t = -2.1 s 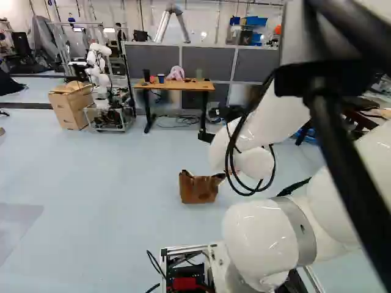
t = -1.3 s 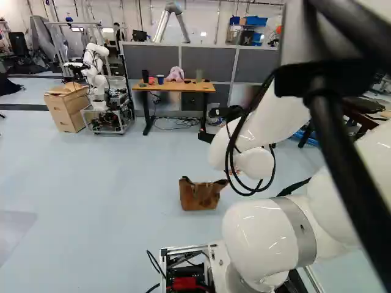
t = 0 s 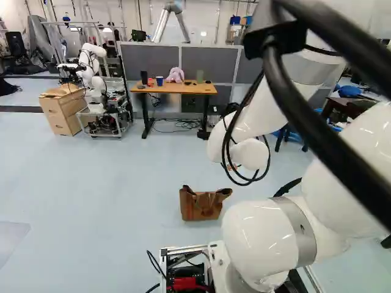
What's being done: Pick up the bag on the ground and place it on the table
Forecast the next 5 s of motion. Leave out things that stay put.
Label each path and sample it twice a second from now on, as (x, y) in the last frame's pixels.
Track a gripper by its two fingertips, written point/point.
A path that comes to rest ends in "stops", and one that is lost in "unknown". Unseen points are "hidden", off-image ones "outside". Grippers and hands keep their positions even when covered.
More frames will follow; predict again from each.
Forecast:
robot's right gripper: (201, 131)/(227, 130) (200, 139)/(224, 138) (199, 148)/(222, 147) (198, 159)/(221, 157) (197, 163)/(219, 162) (196, 165)/(218, 163) (196, 170)/(217, 166) (197, 176)/(215, 168) (198, 182)/(212, 170) (200, 187)/(209, 173) (202, 192)/(206, 176)

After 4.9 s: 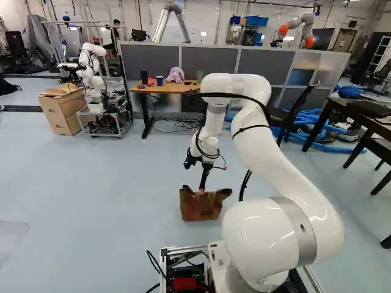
robot's right gripper: (201, 191)/(207, 175) (203, 195)/(204, 178) (204, 199)/(202, 182) (203, 202)/(202, 185) (203, 205)/(202, 189) (202, 208)/(201, 192) (202, 211)/(201, 195) (201, 207)/(201, 202) (201, 204)/(201, 203) (202, 201)/(202, 200) (202, 198)/(202, 197)

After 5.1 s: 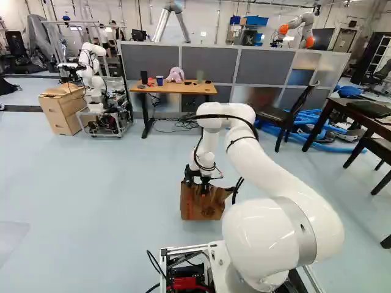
brown paper bag: (204, 202) (204, 198) (205, 195) (205, 191) (206, 188) (206, 184) (207, 180) (208, 176) (208, 172) (209, 168) (210, 164)
robot's right gripper: (202, 197)/(202, 197) (202, 194)/(202, 193) (203, 190)/(203, 190) (203, 187)/(203, 186) (204, 183)/(204, 183) (204, 179)/(204, 179) (205, 175)/(204, 175) (205, 171)/(205, 170) (205, 167)/(205, 166) (206, 164)/(206, 163) (207, 160)/(207, 160)

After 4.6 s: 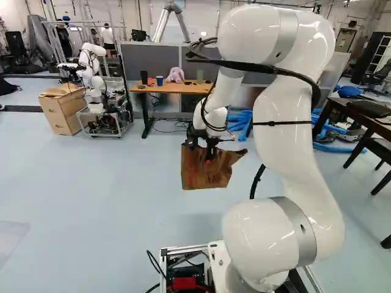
brown paper bag: (209, 167) (210, 163) (210, 160) (211, 155) (211, 151) (211, 150) (211, 146) (211, 141) (212, 135) (212, 128) (212, 122)
robot's right gripper: (206, 163)/(206, 163) (207, 160)/(207, 159) (208, 156)/(208, 155) (208, 152)/(208, 151) (209, 147)/(209, 147) (209, 146)/(209, 146) (209, 144)/(208, 143) (209, 138)/(209, 138) (209, 133)/(209, 133) (209, 127)/(209, 127) (210, 121)/(209, 120)

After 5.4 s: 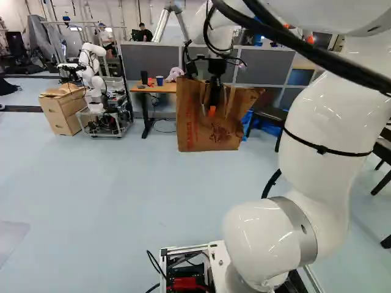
brown paper bag: (213, 116) (214, 108) stops
robot's right gripper: (210, 115)/(210, 115) (210, 108)/(210, 108) stops

